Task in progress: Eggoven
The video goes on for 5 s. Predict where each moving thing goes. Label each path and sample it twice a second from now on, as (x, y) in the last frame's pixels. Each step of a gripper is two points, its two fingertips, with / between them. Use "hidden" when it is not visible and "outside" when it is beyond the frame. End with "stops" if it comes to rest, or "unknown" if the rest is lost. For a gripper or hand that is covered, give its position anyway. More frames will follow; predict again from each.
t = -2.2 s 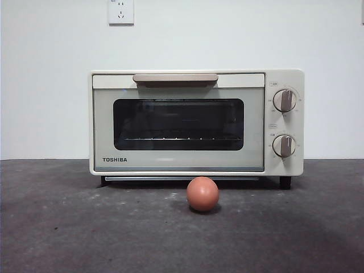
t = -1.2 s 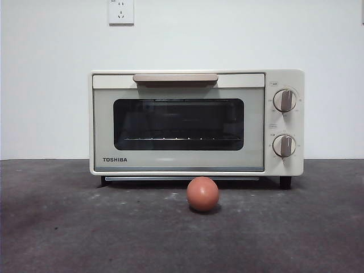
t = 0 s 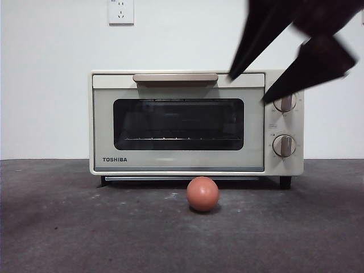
brown egg: (203, 194) (203, 194) (203, 194) (205, 172) (237, 81) (281, 0) hidden hidden hidden hidden hidden
toaster oven door: (179, 122) (179, 122) (179, 122) (179, 122) (179, 122) (179, 122) (179, 122) (179, 122) (178, 128) (176, 152) (175, 182)
left gripper: outside outside outside outside (50, 14)/(53, 9) (123, 35)/(126, 31) (156, 65)/(159, 61) (168, 76)/(172, 73) (185, 88)/(188, 84) (194, 79)/(198, 74) (147, 19)/(152, 14)
right gripper: (230, 79)/(263, 102) (181, 151)/(216, 158) (183, 202)/(221, 203) (188, 181)/(220, 181) (221, 85)/(252, 87) (264, 0)/(294, 6) outside outside outside outside outside

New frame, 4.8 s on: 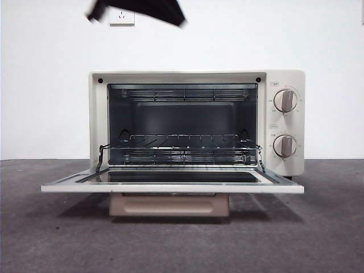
brown egg: hidden (252, 39) (228, 92) (223, 133) (226, 133) (225, 134) (225, 134) (225, 134) (225, 134) (226, 125) (221, 127)
toaster oven door: (175, 182) (175, 182) (175, 182) (175, 182) (175, 182) (175, 182) (175, 182) (175, 182) (175, 182) (178, 154) (179, 127)
left gripper: (180, 26)/(185, 21) (91, 7)/(96, 2) (29, 31)/(34, 24) (8, 29)/(14, 22) (7, 28)/(14, 21) (7, 28)/(14, 21) (11, 33)/(16, 25) (40, 124)/(44, 119) (64, 200)/(68, 195) (83, 179)/(87, 174) (102, 129)/(104, 124)
right gripper: outside (230, 41)/(264, 56) (209, 94)/(240, 104) (207, 135)/(235, 142) (209, 136)/(237, 141) (207, 134)/(239, 140) (215, 106)/(244, 115) outside outside outside outside

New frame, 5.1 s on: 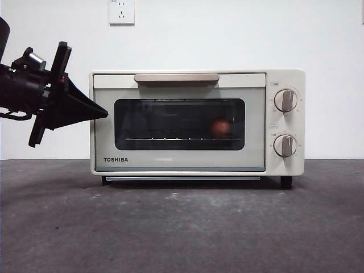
left gripper: (106, 117)/(107, 113) (112, 108)/(113, 104) (92, 70)/(95, 66) (62, 34)/(67, 28) (52, 30)/(56, 23) (48, 26)/(53, 20) outside outside outside outside outside
right gripper: outside outside outside (297, 25)/(308, 34) (302, 37)/(306, 43) (306, 38)/(311, 44) (306, 38)/(311, 44) (306, 38)/(311, 44) (306, 38)/(311, 44) (306, 38)/(311, 44) (315, 35)/(320, 41)

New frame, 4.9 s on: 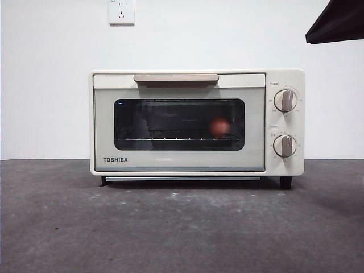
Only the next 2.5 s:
right gripper: (306, 38)/(311, 44) (350, 26)/(354, 32) outside outside outside outside

